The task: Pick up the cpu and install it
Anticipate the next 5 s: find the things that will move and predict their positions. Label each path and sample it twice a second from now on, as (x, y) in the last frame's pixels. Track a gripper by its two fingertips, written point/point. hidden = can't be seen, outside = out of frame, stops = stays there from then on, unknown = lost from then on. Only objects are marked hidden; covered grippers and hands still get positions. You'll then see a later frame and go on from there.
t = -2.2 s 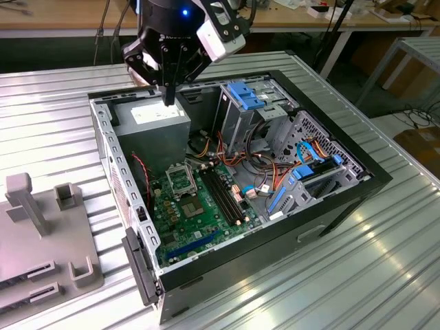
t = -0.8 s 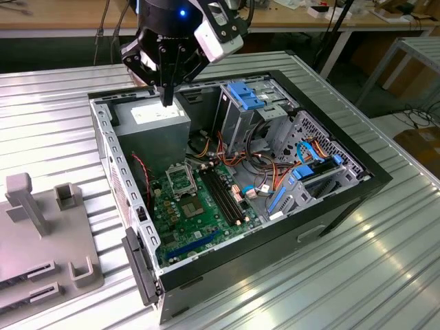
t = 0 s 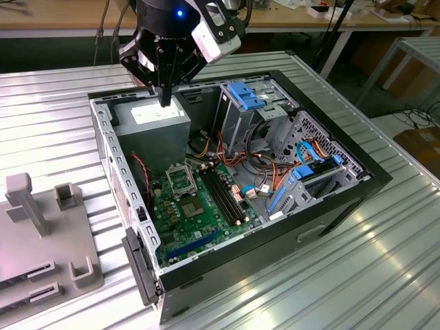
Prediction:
gripper: (164, 103)/(164, 103) (163, 103)/(163, 103) (161, 104)/(161, 104) (160, 104)/(160, 104) (159, 104)/(158, 104) (157, 104)/(157, 104) (156, 105)/(156, 105) (155, 105)/(154, 105) (154, 105)/(153, 105) stops

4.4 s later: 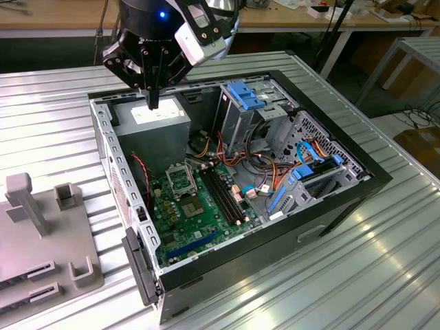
gripper: (153, 105)/(152, 105) (151, 106)/(151, 106) (150, 106)/(149, 106) (149, 106)/(148, 106) (147, 106)/(147, 107) (146, 107)/(146, 107) (145, 107)/(145, 107) (143, 107)/(143, 107) (142, 108)/(142, 108) stops

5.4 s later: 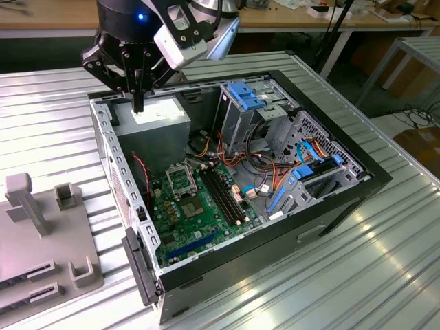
gripper: (139, 108)/(138, 108) (137, 109)/(137, 109) (135, 109)/(135, 109) (133, 110)/(132, 110) (131, 110)/(130, 110) (129, 110)/(129, 110) (127, 111)/(126, 111) (124, 111)/(124, 111) (122, 112)/(121, 112) (119, 112)/(119, 112) (117, 113)/(116, 113)

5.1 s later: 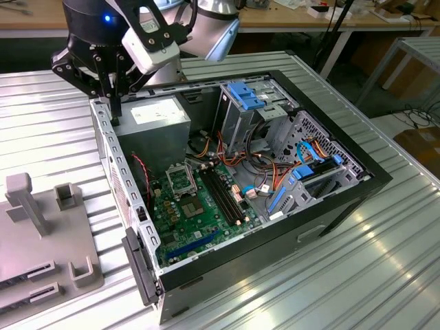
gripper: (116, 113)/(116, 113) (114, 113)/(114, 113) (112, 114)/(112, 114) (111, 114)/(110, 114) (109, 114)/(108, 114) (107, 115)/(106, 115) (105, 115)/(105, 115) (104, 115)/(103, 115) (102, 116)/(102, 116) (101, 116)/(100, 116) (98, 117)/(97, 117)

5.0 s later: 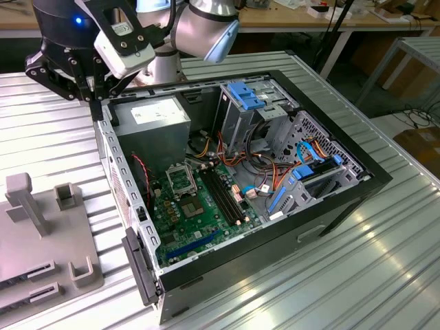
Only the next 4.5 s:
gripper: (98, 117)/(97, 117) (95, 117)/(94, 117) (92, 118)/(92, 118) (90, 118)/(89, 118) (87, 119)/(87, 119) (85, 119)/(85, 119) (84, 120)/(83, 120) (82, 120)/(81, 120) stops

